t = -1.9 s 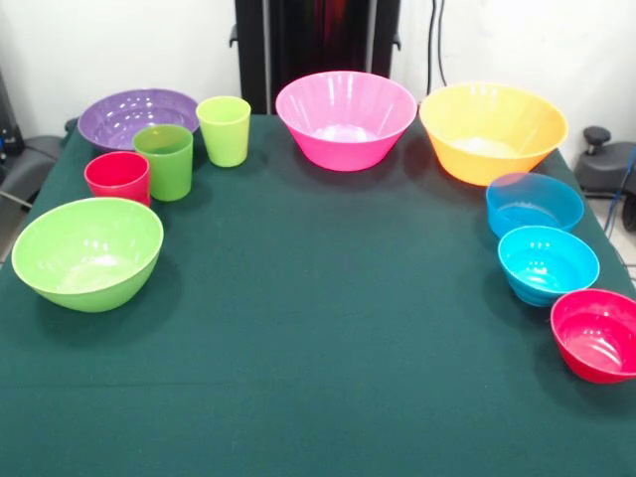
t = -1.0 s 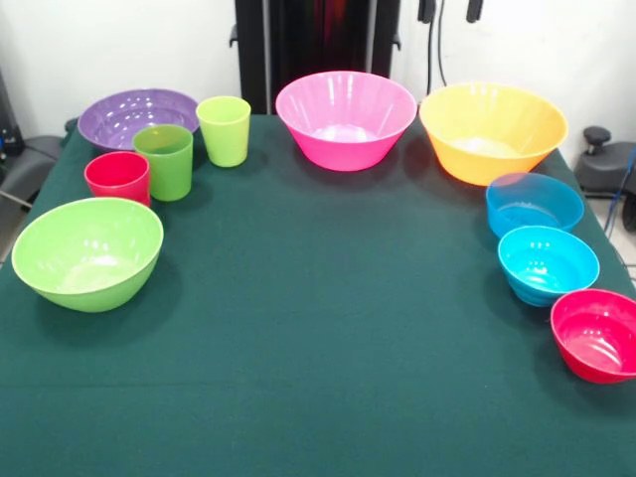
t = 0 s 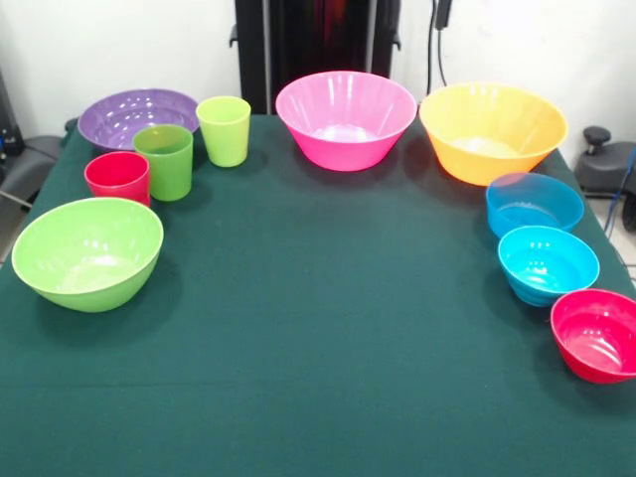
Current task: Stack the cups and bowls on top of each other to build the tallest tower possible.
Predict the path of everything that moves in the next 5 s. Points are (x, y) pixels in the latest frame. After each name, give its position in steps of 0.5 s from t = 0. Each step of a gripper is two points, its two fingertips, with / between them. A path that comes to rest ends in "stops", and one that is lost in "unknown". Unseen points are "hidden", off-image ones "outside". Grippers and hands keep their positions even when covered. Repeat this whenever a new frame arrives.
gripper: (437, 26)/(400, 25) (386, 35)/(349, 33) (338, 49)/(303, 45) (329, 74)/(295, 71) (325, 92)/(294, 90) (324, 82)/(294, 79) (325, 67)/(296, 62) (319, 67)/(291, 61) (308, 66)/(280, 60) (310, 66)/(282, 60) (316, 65)/(289, 61)

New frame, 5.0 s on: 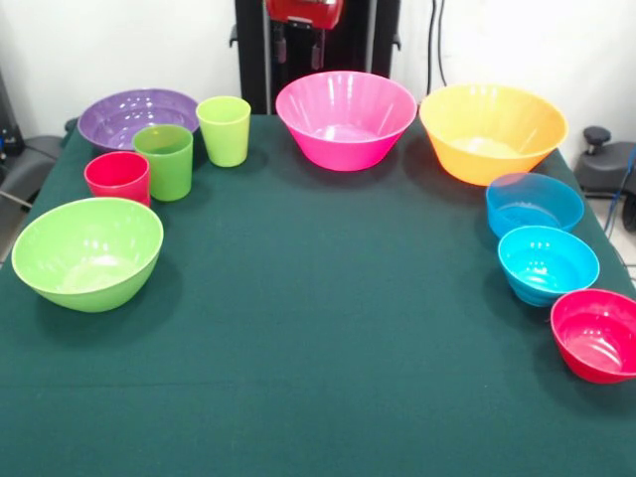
gripper: (316, 65)/(289, 61) (316, 65)/(289, 62) (314, 66)/(287, 63) (315, 67)/(289, 64) (314, 73)/(287, 71) (310, 84)/(283, 81) (308, 87)/(281, 84) (312, 90)/(286, 88) (315, 93)/(289, 92) stops

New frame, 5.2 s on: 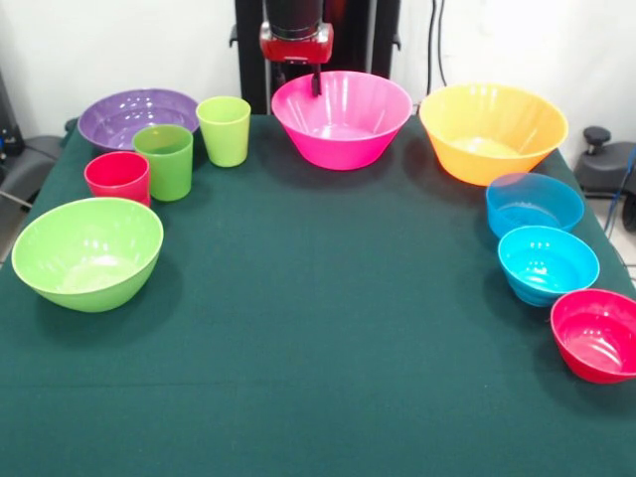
pink plastic bowl: (342, 117) (343, 117) (343, 117) (349, 116) (349, 116) (350, 116) (353, 116) (358, 117) (364, 119) (365, 122) (366, 126)
yellow plastic bowl: (492, 131) (492, 131) (492, 131) (492, 131) (492, 131) (492, 131) (495, 131) (501, 131) (506, 130) stops
gripper: (315, 94)/(290, 93) (315, 98)/(289, 97) (313, 98)/(287, 98) (302, 102)/(295, 102) (302, 102)/(296, 102) (303, 103)/(296, 103) (303, 105)/(297, 105) (307, 108)/(302, 108) (308, 110)/(305, 110) (308, 120)/(304, 120) (308, 129)/(305, 129)

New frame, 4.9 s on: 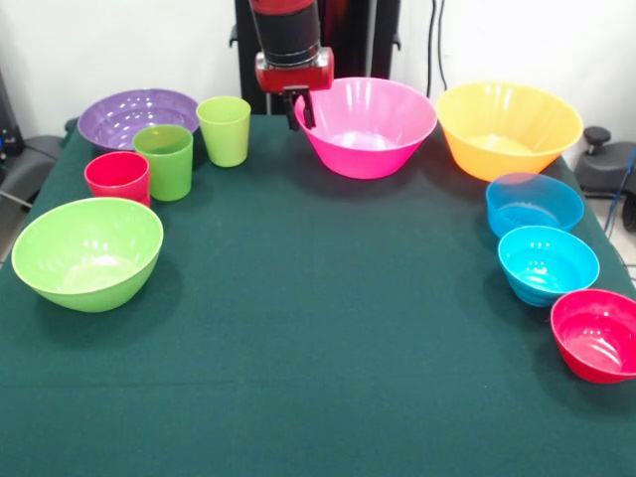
pink plastic bowl: (366, 125) (366, 127) (366, 128) (365, 131) (364, 140) (364, 148) (359, 155) (354, 165) (352, 179) (356, 191) (360, 197)
gripper: (308, 127)/(305, 128) (309, 133)/(305, 133) (309, 136)/(305, 137) (308, 142)/(305, 143) (308, 152)/(305, 152) (306, 161)/(303, 161) (302, 169)/(299, 169) (297, 180)/(294, 180) (291, 193)/(289, 194) (295, 209)/(294, 209) (298, 215)/(297, 215)

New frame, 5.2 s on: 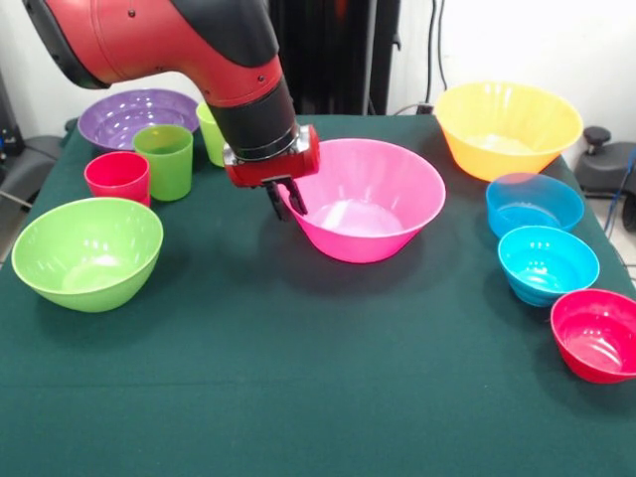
pink plastic bowl: (361, 198) (365, 208) (366, 211) (366, 212) (364, 214) (363, 215) (358, 220) (351, 224) stops
gripper: (299, 217)/(298, 217) (301, 227)/(300, 227) (302, 228)/(302, 228) (300, 227)/(300, 227) (298, 229)/(298, 229) (296, 230)/(296, 230) (291, 230)/(291, 230) (301, 227)/(268, 234) (291, 229)/(259, 236) (290, 229)/(257, 236) (276, 222)/(240, 229)

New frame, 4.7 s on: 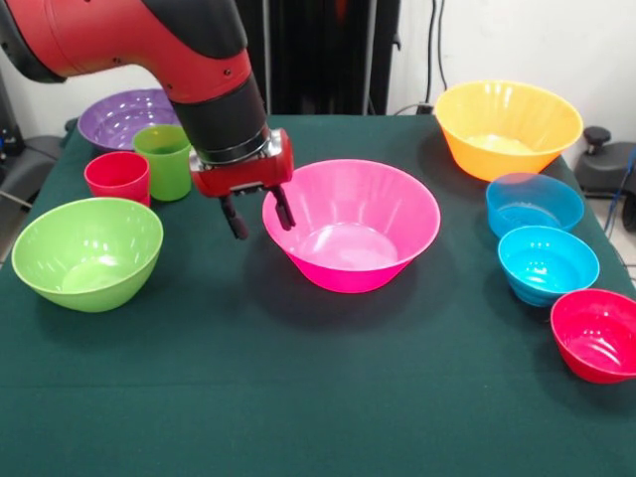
gripper: (287, 227)/(253, 235) (266, 211)/(228, 218) (258, 170)/(217, 177) (262, 133)/(219, 139) (270, 118)/(228, 123) (290, 113)/(249, 119) (312, 108)/(271, 115) (325, 102)/(285, 109) (318, 96)/(280, 103) (313, 97)/(275, 104) (284, 92)/(245, 97)

